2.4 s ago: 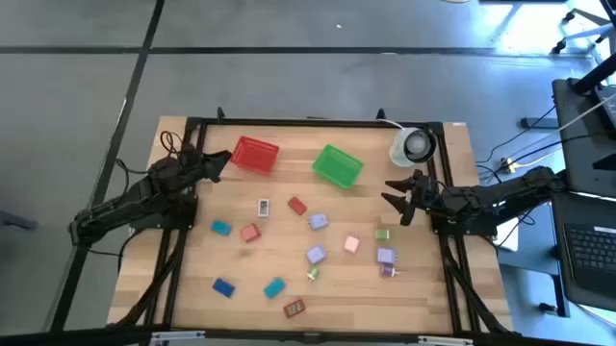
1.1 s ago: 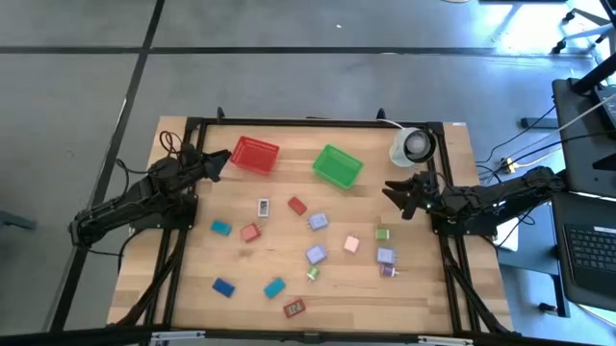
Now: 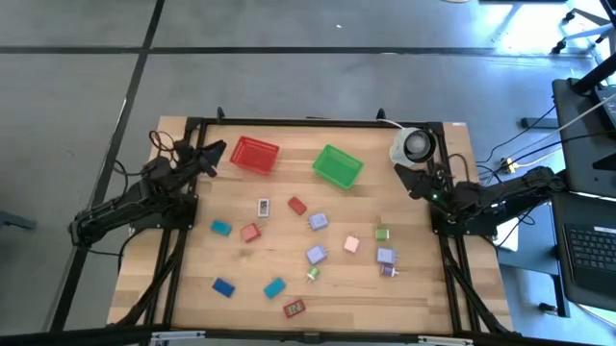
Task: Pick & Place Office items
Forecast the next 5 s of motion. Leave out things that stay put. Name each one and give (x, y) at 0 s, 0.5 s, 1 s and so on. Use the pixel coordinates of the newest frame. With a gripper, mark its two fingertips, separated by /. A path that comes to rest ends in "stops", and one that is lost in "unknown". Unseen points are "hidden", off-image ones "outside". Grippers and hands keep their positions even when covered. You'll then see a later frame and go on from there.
green charger plug: (382, 234) (382, 234) (382, 234) (382, 234) (382, 234) hidden hidden (342, 154) (328, 133) (335, 147) hidden
robot's left gripper: (223, 141)/(226, 143) (214, 134)/(218, 135) (212, 134)/(216, 135) (215, 140)/(220, 141) (217, 148)/(222, 149) stops
robot's right gripper: (395, 166)/(397, 163) (392, 164)/(397, 156) (368, 194)/(372, 180) (379, 231)/(380, 218) (382, 240)/(381, 226) (382, 237)/(383, 229) (358, 221)/(359, 212) (335, 151)/(340, 143) (321, 138)/(326, 129) (327, 148)/(333, 142) (325, 171)/(331, 166)

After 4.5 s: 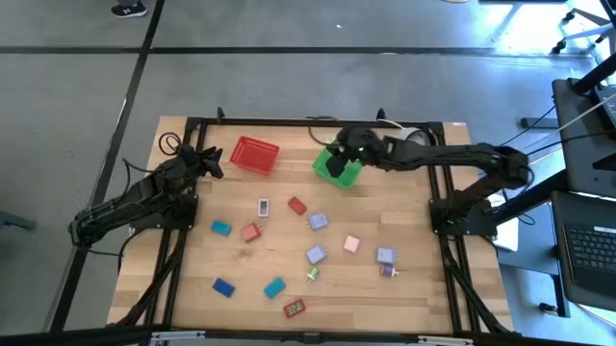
green charger plug: (335, 147) hidden hidden hidden hidden hidden (337, 178) (337, 178) (337, 178) (337, 178) hidden
lavender charger plug: (318, 221) (318, 221) (318, 221) (318, 221) (318, 221) (318, 221) (318, 221) (318, 222) (317, 222) (317, 216) (314, 191)
robot's right gripper: (327, 148)/(333, 142) (325, 171)/(331, 166) (332, 169)/(338, 164) (332, 167)/(340, 160) (329, 168)/(340, 158) (328, 205)/(329, 192) (312, 226)/(311, 209) (315, 231)/(313, 214) (317, 231)/(315, 216) (315, 226)/(316, 214) (309, 198)/(314, 187)

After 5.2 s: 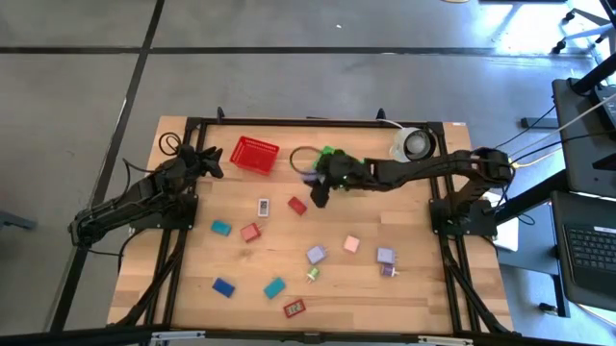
lavender charger plug: (312, 177) (307, 154) (311, 139) (318, 126) (321, 118) (325, 133) (333, 151) hidden hidden hidden hidden
robot's right gripper: (305, 181)/(311, 171) (298, 157)/(304, 148) (304, 145)/(311, 136) (312, 128)/(319, 120) (314, 122)/(320, 114) (314, 134)/(321, 126) (333, 158)/(343, 151) (332, 167)/(341, 160) (333, 171)/(342, 164) (332, 172)/(344, 163) (328, 166)/(342, 155)

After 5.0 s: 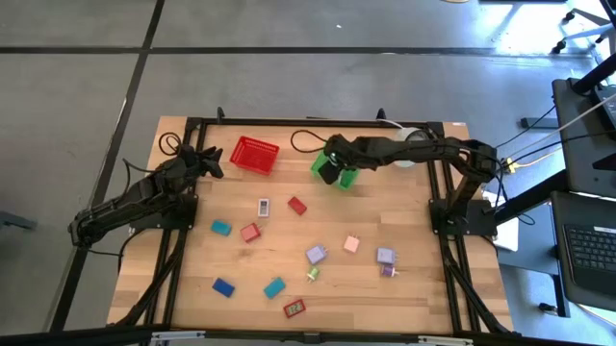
pink charger plug: (351, 244) (351, 244) (351, 244) (351, 244) hidden hidden hidden hidden (323, 195) (313, 156) (314, 145)
robot's right gripper: (328, 166)/(342, 155) (348, 181)/(359, 167) (366, 213)/(376, 197) (367, 250)/(366, 231) (356, 253)/(341, 240) (359, 254)/(342, 244) (356, 247)/(345, 240) (350, 241)/(342, 232) (320, 201)/(320, 188) (305, 162)/(311, 149) (305, 147)/(312, 135)

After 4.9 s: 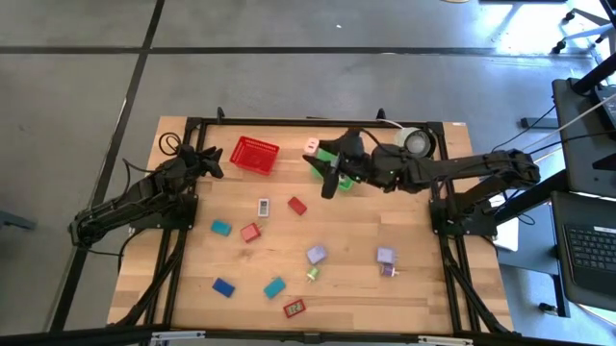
pink charger plug: (312, 147) (325, 137) (333, 132) hidden hidden hidden hidden hidden hidden (333, 169) (333, 169)
robot's right gripper: (304, 152)/(311, 140) (318, 133)/(326, 126) (323, 142)/(333, 137) (324, 160)/(334, 155) (326, 166)/(335, 161) (329, 168)/(338, 163) (330, 171)/(339, 166) (329, 171)/(340, 165) (327, 169)/(340, 161) (361, 221)/(368, 206) (373, 253)/(375, 235)

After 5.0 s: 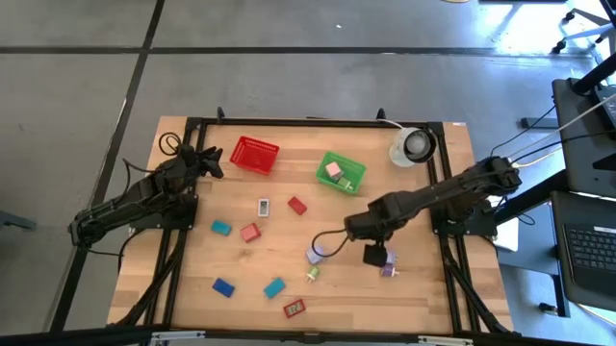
lavender charger plug: (386, 256) (386, 256) (401, 250) (405, 247) (405, 247) hidden hidden hidden hidden (337, 157) (319, 141)
robot's right gripper: (373, 253)/(375, 235) (379, 258)/(379, 240) (382, 260)/(382, 243) (377, 257)/(378, 239) (386, 258)/(391, 239) (407, 257)/(403, 237) (416, 257)/(409, 239) (410, 252)/(409, 245) (389, 244)/(390, 237) (339, 173)/(344, 167) (313, 145)/(318, 138)

